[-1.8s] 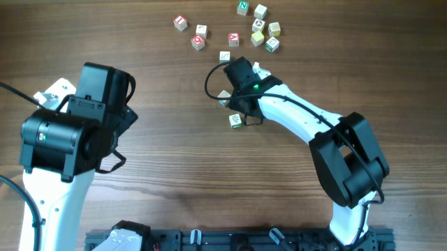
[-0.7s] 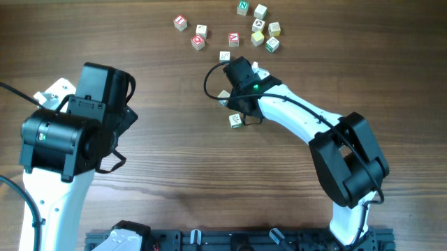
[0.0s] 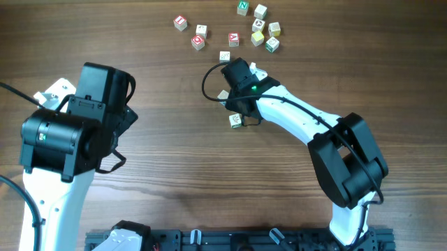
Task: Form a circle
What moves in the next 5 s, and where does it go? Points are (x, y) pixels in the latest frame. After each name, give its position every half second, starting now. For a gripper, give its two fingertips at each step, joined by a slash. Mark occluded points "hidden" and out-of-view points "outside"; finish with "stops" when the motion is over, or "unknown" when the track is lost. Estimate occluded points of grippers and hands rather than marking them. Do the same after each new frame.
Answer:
robot's right gripper: (241, 104)/(241, 104) (241, 104)/(241, 104) (242, 107)/(242, 107) (230, 100)/(230, 100) (244, 117)/(244, 117) (243, 120)/(244, 120) (242, 117)/(242, 117) (240, 119)/(240, 119) (236, 127)/(237, 127) (234, 128)/(234, 128) (232, 129)/(232, 130)

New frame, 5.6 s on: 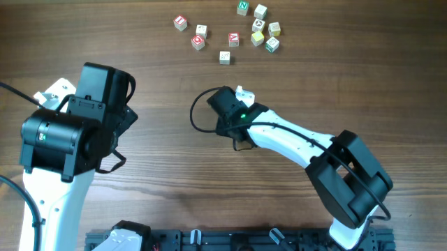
robot's right gripper: (231, 125)/(231, 125) (231, 122)/(231, 122) (233, 126)/(234, 126) (223, 79)/(224, 79) (207, 83)/(208, 83) (206, 93)/(207, 93) (210, 96)/(210, 96) (213, 97)/(213, 97) stops

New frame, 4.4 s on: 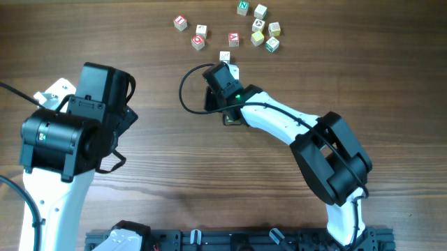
robot's right gripper: (214, 98)/(214, 99) (215, 99)/(215, 99) (213, 97)/(214, 97) (235, 127)/(236, 128) (227, 127)/(227, 127) (251, 82)/(255, 82) (246, 79)/(247, 79) (232, 77)/(233, 77) (230, 74)/(230, 74) (226, 78)/(226, 78) (227, 85)/(227, 85)

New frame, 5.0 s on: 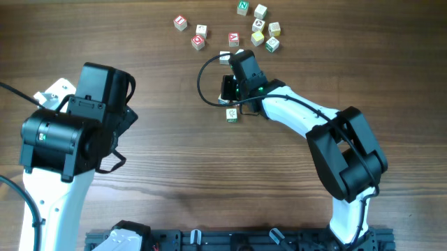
robot's right gripper: (227, 85)/(227, 85) (226, 88)/(227, 88) (226, 88)/(227, 88) (226, 89)/(227, 89) (226, 90)/(227, 90) (226, 89)/(226, 89) (240, 91)/(241, 91) (228, 125)/(228, 125) (222, 121)/(222, 121) (199, 117)/(229, 117) (218, 112)/(240, 115)

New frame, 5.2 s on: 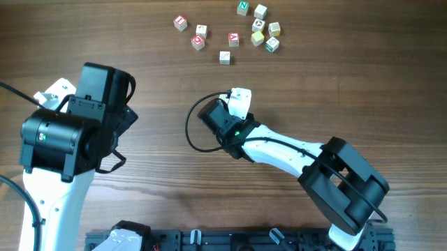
robot's right gripper: (224, 113)/(240, 116) (226, 115)/(238, 117) (229, 116)/(238, 118) (236, 115)/(244, 116) (230, 115)/(238, 114) stops

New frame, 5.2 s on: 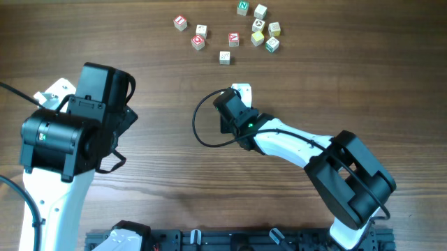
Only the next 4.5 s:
robot's right gripper: (226, 114)/(239, 113) (227, 113)/(244, 113) (238, 117)/(239, 117) (236, 119)/(236, 119) (234, 117)/(235, 117) (234, 118)/(234, 118) (233, 119)/(233, 119) (258, 101)/(258, 101) (267, 91)/(267, 91) (256, 90)/(257, 90)

